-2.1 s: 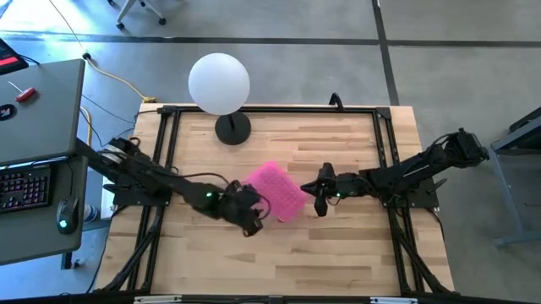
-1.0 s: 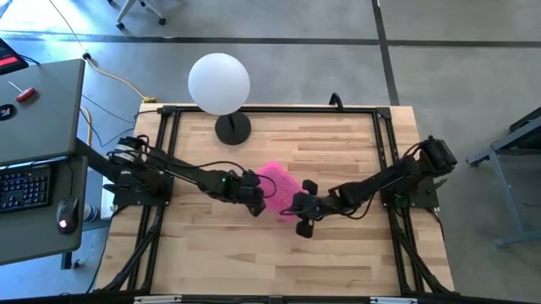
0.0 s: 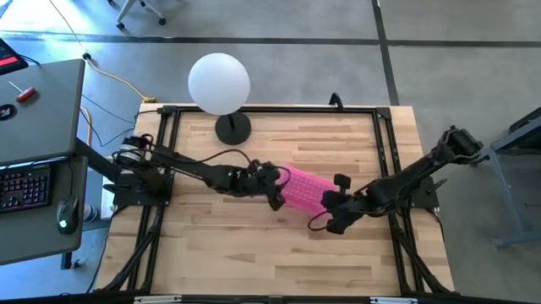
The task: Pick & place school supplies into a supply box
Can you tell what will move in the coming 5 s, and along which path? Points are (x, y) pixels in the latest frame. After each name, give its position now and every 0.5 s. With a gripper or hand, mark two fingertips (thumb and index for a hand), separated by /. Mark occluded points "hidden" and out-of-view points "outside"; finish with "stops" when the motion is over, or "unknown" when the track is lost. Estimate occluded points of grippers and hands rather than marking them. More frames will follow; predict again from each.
robot's left gripper: (278, 178)/(285, 187) (279, 178)/(285, 186) (276, 183)/(282, 192) (275, 178)/(281, 187) (277, 167)/(282, 178) (215, 151)/(222, 162) (212, 178)/(212, 191) (209, 169)/(209, 180) (213, 175)/(214, 186) stops
robot's right gripper: (321, 203)/(321, 203) (326, 195)/(326, 195) (325, 182)/(325, 182) (322, 188)/(322, 188) (319, 189)/(319, 189) (345, 171)/(345, 171) (346, 201)/(346, 201) (348, 193)/(348, 193) (343, 175)/(343, 175) stops

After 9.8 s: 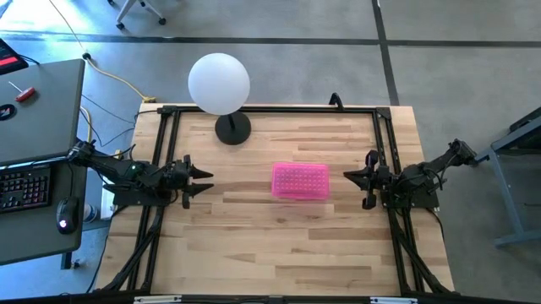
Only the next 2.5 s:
gloved human hand: outside (26, 232)/(43, 224) (42, 217)/(56, 207) (55, 206)/(69, 195) stops

